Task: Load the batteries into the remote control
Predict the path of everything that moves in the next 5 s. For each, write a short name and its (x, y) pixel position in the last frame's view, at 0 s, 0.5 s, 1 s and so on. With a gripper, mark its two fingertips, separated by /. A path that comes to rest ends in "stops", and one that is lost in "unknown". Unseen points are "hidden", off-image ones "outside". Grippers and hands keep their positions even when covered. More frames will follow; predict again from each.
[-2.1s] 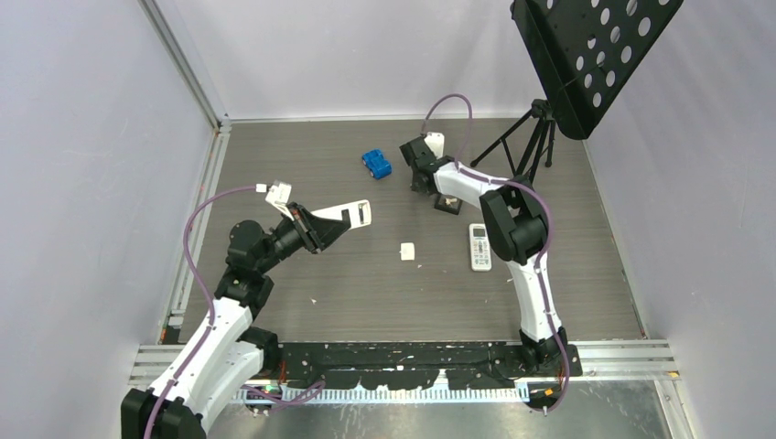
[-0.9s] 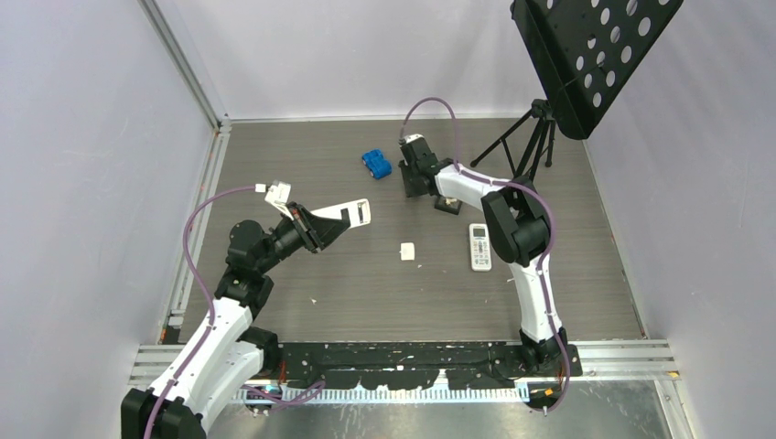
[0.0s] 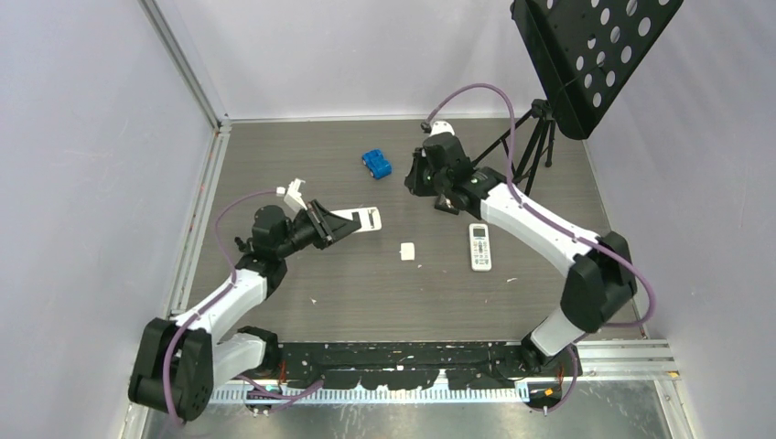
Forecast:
white remote control with open battery compartment: (355, 221) (359, 217) (359, 216) (359, 215) (359, 213) (359, 209) (357, 207) (355, 206) (355, 209) (344, 228) (305, 237)
small dark battery: hidden hidden hidden hidden hidden hidden hidden (381, 188) (369, 227) (347, 259) (330, 255)
robot's left gripper: (357, 226)/(359, 224) (362, 222)/(363, 220) (362, 221)/(364, 219) (363, 221)/(364, 218) (364, 217)/(364, 214) (362, 212)/(362, 209) (359, 211)/(359, 208) (358, 209)/(357, 205) (358, 210)/(357, 206) (345, 232)/(347, 228) (305, 242)/(309, 239)
robot's right gripper: (409, 183)/(410, 183) (387, 219)/(389, 219) (385, 217)/(388, 216) (380, 217)/(388, 216) (378, 209)/(401, 209) (384, 208)/(406, 218) (379, 190)/(389, 208) (375, 198)/(381, 211) (373, 198)/(381, 210) (386, 204)/(406, 211) (361, 254)/(381, 252)

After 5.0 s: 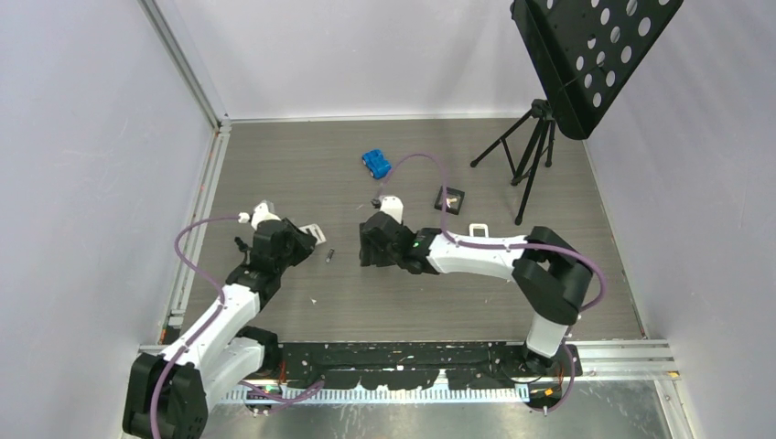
white remote control with open battery compartment: (306, 236) (303, 245) (301, 247) hidden hidden hidden (337, 232) (354, 221) (364, 213) stops
robot's left gripper: (308, 241)/(312, 238) (308, 250)/(312, 247) (309, 251)/(314, 249) (282, 246)/(287, 243) (275, 248)/(281, 245) (275, 248)/(280, 245) (306, 242)/(311, 240) (360, 221)/(363, 219) (367, 218)/(369, 215) stops
robot's right gripper: (363, 254)/(384, 251) (349, 245)/(367, 243) (343, 255)/(361, 252) (328, 258)/(349, 253) (325, 255)/(348, 248) (330, 248)/(337, 246) (365, 250)/(365, 250) (411, 223)/(411, 223) (398, 214)/(398, 214) (391, 211)/(392, 211) (386, 209)/(392, 210)

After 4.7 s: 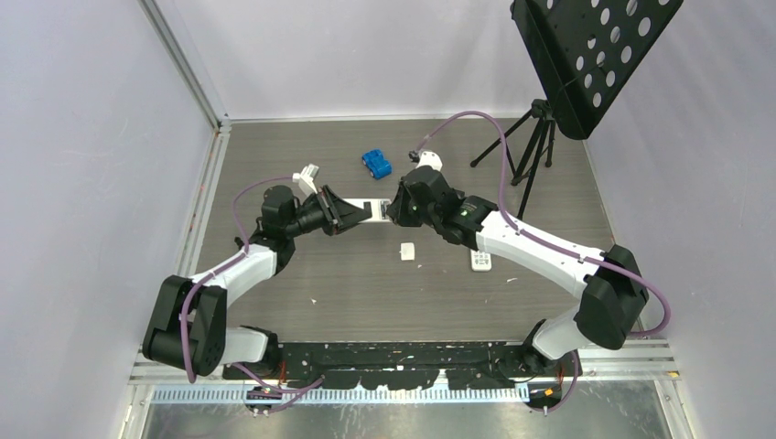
robot's left gripper: (368, 216)/(370, 213) (368, 216)/(369, 214) (367, 213)/(367, 209) (365, 205)/(364, 201) (364, 204)/(362, 200) (364, 205)/(362, 201) (362, 204)/(361, 200) (364, 211)/(364, 208) (368, 216)/(369, 214) stops
robot's right gripper: (390, 211)/(392, 212) (385, 209)/(393, 210) (389, 205)/(411, 216) (381, 193)/(392, 208) (378, 194)/(383, 203) (377, 195)/(380, 201) (377, 194)/(378, 197) (375, 193)/(387, 207) (380, 204)/(387, 206) stops

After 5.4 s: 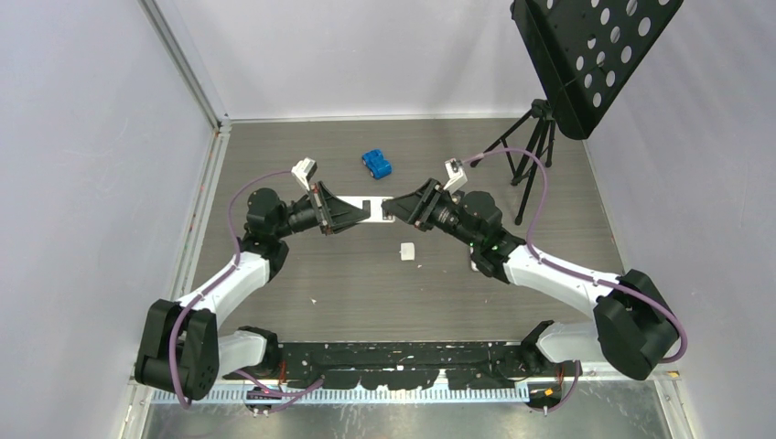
white remote control with open battery compartment: (366, 209) (363, 220) (356, 233) (352, 240) (351, 240) (351, 242) (350, 243) (350, 242) (352, 240) (354, 239) (344, 240)
small dark battery: hidden (380, 224) (372, 236) (369, 244) (368, 245) (368, 247) (367, 247) (366, 246) (368, 244) (370, 243) (359, 244)
white battery cover: (407, 251) (407, 251) (407, 251) hidden (406, 247) (406, 247) (406, 245) (404, 247) (401, 253) (398, 259) (395, 260)
robot's left gripper: (369, 216)/(369, 214) (365, 224)/(367, 222) (355, 239)/(358, 237) (352, 247)/(355, 245) (351, 248)/(355, 246) (351, 248)/(355, 247) (351, 250)/(355, 248) (351, 245)/(355, 243) (353, 244)/(356, 242) (354, 245)/(358, 243) (342, 247)/(346, 246)
robot's right gripper: (384, 203)/(391, 206) (394, 210)/(408, 211) (409, 250)/(432, 244) (410, 260)/(425, 240) (407, 254)/(416, 236) (408, 251)/(413, 239) (400, 253)/(414, 233) (409, 224)/(425, 222) (407, 224)/(420, 222) (409, 252)/(421, 247) (392, 254)/(418, 241)

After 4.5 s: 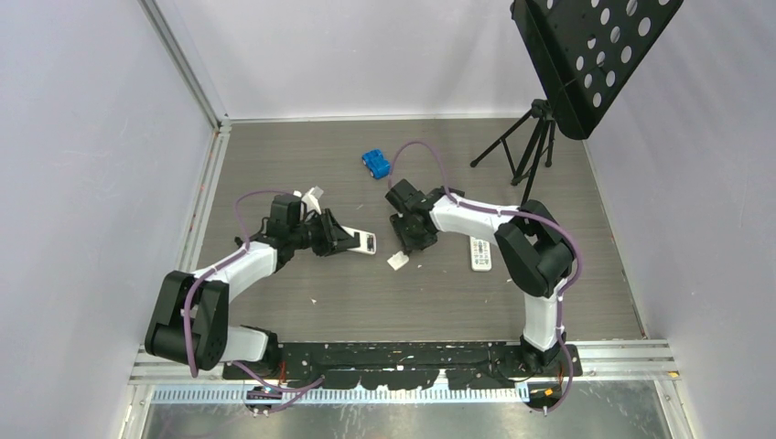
white remote control with open battery compartment: (354, 239) (343, 240) (335, 241) (337, 240) (346, 243) (365, 255) (372, 260) stops
small dark battery: (370, 243) (358, 244) (350, 245) (352, 244) (362, 248) hidden hidden hidden hidden hidden hidden
robot's left gripper: (354, 245)/(358, 243) (341, 247)/(345, 245) (336, 248)/(340, 246) (338, 246)/(342, 244) (348, 248)/(351, 246) (367, 263)/(370, 261) (372, 265)/(376, 263) stops
robot's right gripper: (408, 252)/(421, 247) (391, 256)/(417, 242) (390, 270)/(410, 256) (390, 269)/(407, 257) (398, 271)/(411, 259) (396, 270)/(405, 253) (395, 278)/(401, 260) stops

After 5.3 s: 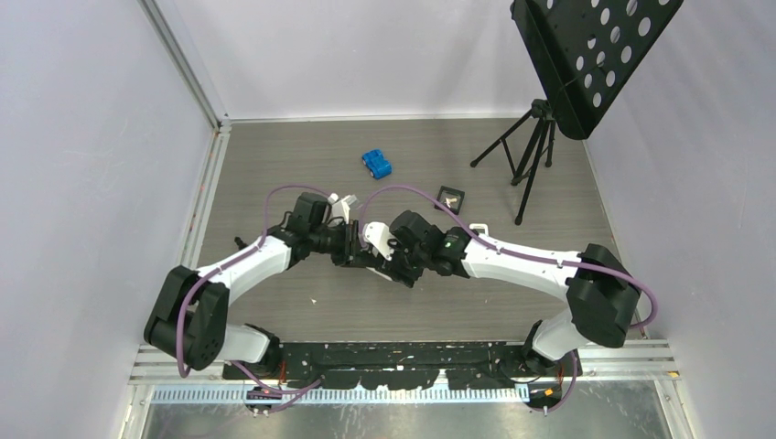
white remote control with open battery compartment: (373, 261) (373, 261) (374, 261) (375, 261) (375, 262) (377, 261) (381, 257) (384, 252) (372, 252) (359, 251) (346, 250)
robot's left gripper: (377, 265)/(380, 265) (376, 264)/(379, 263) (377, 265)/(380, 264) (378, 265)/(381, 264) (380, 266)/(383, 265) (379, 265)/(383, 264) (377, 262)/(381, 261) (383, 258)/(388, 255) (362, 257)/(379, 250) (348, 255)/(373, 249) (331, 261)/(362, 256)
robot's right gripper: (394, 277)/(399, 259) (392, 275)/(398, 258) (394, 275)/(399, 258) (394, 275)/(400, 258) (393, 275)/(398, 255) (388, 270)/(397, 250) (422, 261)/(440, 262) (430, 275)/(442, 282) (431, 285)/(439, 292) (434, 295)/(440, 300) (436, 293)/(436, 293)

